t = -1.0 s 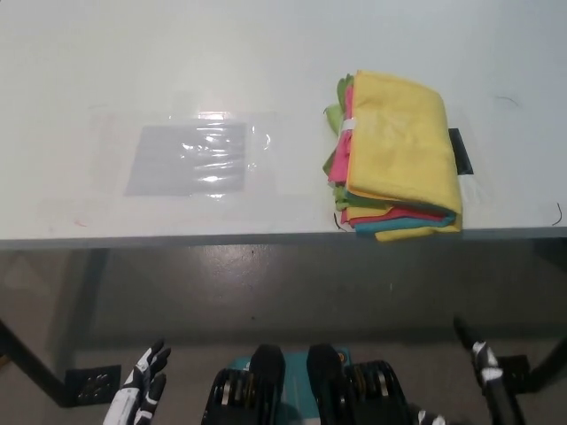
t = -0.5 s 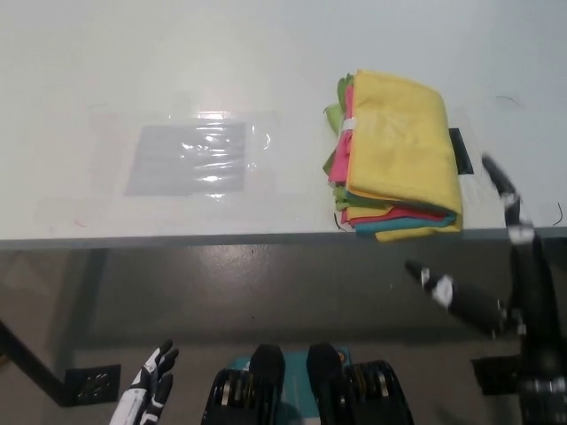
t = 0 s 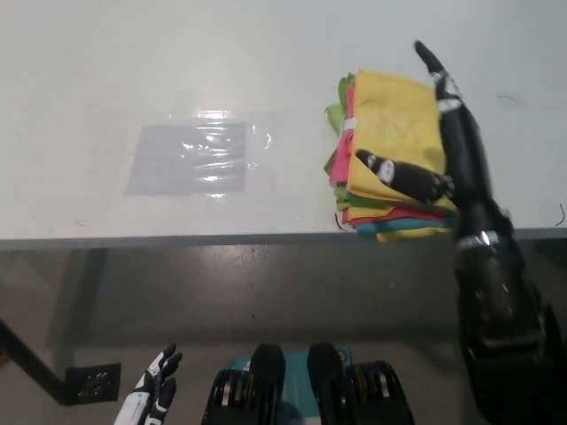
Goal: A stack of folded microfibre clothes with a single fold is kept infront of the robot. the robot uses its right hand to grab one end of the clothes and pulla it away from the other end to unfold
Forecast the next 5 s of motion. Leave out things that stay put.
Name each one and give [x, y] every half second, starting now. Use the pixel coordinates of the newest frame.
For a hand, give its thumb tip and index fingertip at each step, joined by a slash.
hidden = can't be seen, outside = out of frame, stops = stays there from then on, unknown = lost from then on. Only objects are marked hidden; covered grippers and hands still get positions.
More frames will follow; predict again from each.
stack of colourful microfibre cloths: [397, 156] [397, 156] [399, 156] [402, 158] [408, 165] [413, 168] [447, 179] [457, 184] stops
left robot hand: [173, 380]/[174, 345] [175, 379]/[177, 345] [178, 381]/[180, 345] [184, 386]/[183, 344] [194, 383]/[187, 340] [196, 383]/[189, 340] [198, 386]/[190, 342] [196, 385]/[190, 342] [197, 386]/[190, 343] [189, 379]/[189, 337] [180, 362]/[181, 321]
right robot hand: [357, 153]/[417, 42] [330, 149]/[368, 53] [335, 186]/[360, 104] [342, 182]/[360, 124] [365, 149]/[378, 133] [401, 123]/[415, 116] outside outside outside [453, 356]/[542, 268] [406, 398]/[465, 310]

